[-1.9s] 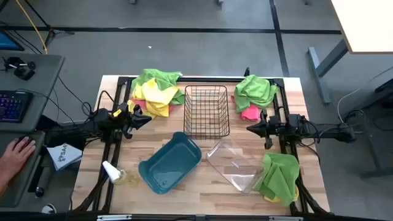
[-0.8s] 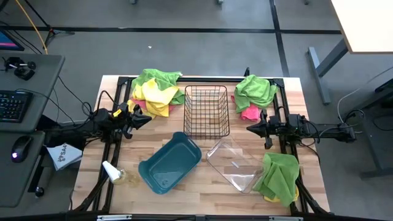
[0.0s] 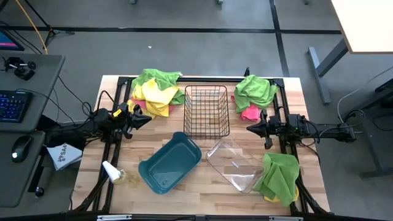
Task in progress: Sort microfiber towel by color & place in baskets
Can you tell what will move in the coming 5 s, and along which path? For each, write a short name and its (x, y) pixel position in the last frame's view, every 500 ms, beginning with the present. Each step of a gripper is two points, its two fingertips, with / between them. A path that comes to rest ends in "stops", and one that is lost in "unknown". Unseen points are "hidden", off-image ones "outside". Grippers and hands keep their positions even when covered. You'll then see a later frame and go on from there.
green microfiber towel: (254, 92) (254, 92) (254, 92) (254, 92) (254, 92) (254, 92) (253, 93) (246, 96) (230, 101) (213, 107) (190, 114)
robot's right gripper: (246, 128)/(246, 128) (246, 128)/(246, 128) (246, 128)/(246, 128) (282, 85)/(282, 85) (258, 82)/(259, 82) (238, 95)/(245, 94) (234, 89)/(241, 90) (246, 64)/(246, 64) (248, 74)/(248, 74) (218, 80)/(218, 80) (198, 105)/(198, 105)

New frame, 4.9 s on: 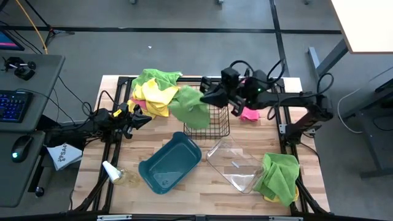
green microfiber towel: (189, 107) (195, 144) (185, 144) (179, 147) (161, 155) (169, 166) (171, 166) (173, 165) stops
robot's right gripper: (200, 100)/(200, 100) (186, 116)/(186, 116) (188, 125)/(188, 125) (171, 128)/(171, 128) (156, 150)/(156, 150) (169, 161)/(169, 161) (173, 153)/(174, 152) (179, 159)/(180, 148) (189, 159)/(190, 146) (226, 162)/(227, 149) (272, 165)/(280, 158)

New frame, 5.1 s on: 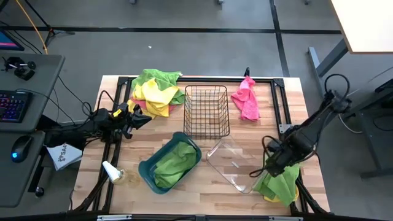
green microfiber towel: (278, 177) (278, 178) (279, 179) (263, 179) (223, 175) (183, 174) (173, 167) (175, 162) stops
robot's right gripper: (278, 170)/(287, 164) (278, 181)/(287, 176) (279, 180)/(283, 177) (281, 174)/(281, 174) (246, 128)/(246, 128) (177, 158)/(177, 158) (176, 157)/(176, 157) (171, 159)/(171, 159) (170, 157)/(171, 145) (178, 170)/(180, 159) (180, 158)/(183, 148)

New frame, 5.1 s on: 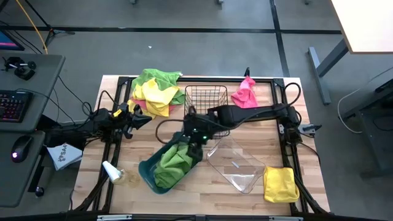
yellow microfiber towel: (155, 97) (155, 97) (155, 97) (155, 98) (155, 98) (157, 91) (178, 85) (195, 84) (195, 81) (191, 84) (220, 100)
robot's left gripper: (152, 119)/(152, 119) (147, 103)/(147, 103) (168, 97)/(168, 97) (157, 97)/(160, 102) (153, 98)/(156, 105) (155, 91)/(155, 91) (170, 69)/(170, 69) (195, 72)/(195, 72) (196, 74)/(196, 74) (197, 69)/(197, 70) (169, 56)/(173, 62)
robot's right gripper: (188, 155)/(190, 144) (225, 130)/(227, 120) (234, 118)/(237, 110) (229, 116)/(233, 109) (223, 109)/(228, 105) (217, 106)/(221, 102) (214, 90)/(215, 82) (203, 91)/(205, 81) (189, 86)/(193, 76) (188, 80)/(189, 80) (222, 89)/(222, 89)

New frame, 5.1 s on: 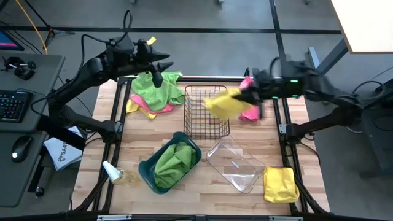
yellow microfiber towel: (227, 104) (241, 150) (241, 158) (241, 166) (235, 161) (233, 163) stops
yellow microfiber towel: (281, 185) (281, 185) (281, 185) (281, 185) (281, 185) (281, 185) (281, 185) (281, 185) (281, 185) (281, 183) (275, 168)
robot's left gripper: (169, 57)/(172, 63) (174, 50)/(177, 56) (174, 50)/(177, 57) (174, 50)/(177, 57) (174, 52)/(177, 59) (174, 54)/(177, 60) (173, 57)/(176, 63) (172, 59)/(175, 65) (172, 59)/(175, 65) (172, 59)/(175, 65) (172, 54)/(174, 61)
robot's right gripper: (232, 97)/(232, 97) (242, 134)/(242, 134) (248, 171)/(248, 171) (247, 172)/(247, 172) (235, 161)/(235, 161) (236, 166)/(238, 158) (259, 172)/(262, 161) (288, 185)/(292, 172) (288, 178)/(296, 169) (286, 178)/(291, 173) (288, 163)/(288, 163)

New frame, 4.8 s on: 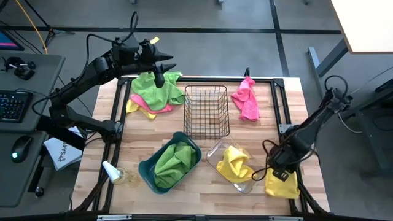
yellow microfiber towel: (282, 181) (265, 154) (248, 156) (238, 161) (236, 168) stops
robot's left gripper: (172, 58)/(175, 64) (173, 50)/(176, 56) (172, 50)/(176, 56) (173, 50)/(176, 56) (172, 51)/(175, 58) (173, 55)/(176, 61) (173, 55)/(176, 61) (169, 59)/(172, 65) (157, 76)/(161, 79) (154, 88)/(158, 90) (155, 89)/(159, 91)
robot's right gripper: (290, 172)/(291, 172) (264, 131)/(264, 131) (244, 143)/(244, 143) (248, 157)/(248, 157) (237, 162)/(237, 162) (231, 161)/(233, 160) (230, 162)/(237, 155) (231, 135)/(239, 128) (238, 113)/(247, 107) (238, 113)/(247, 106) (235, 109)/(244, 103)

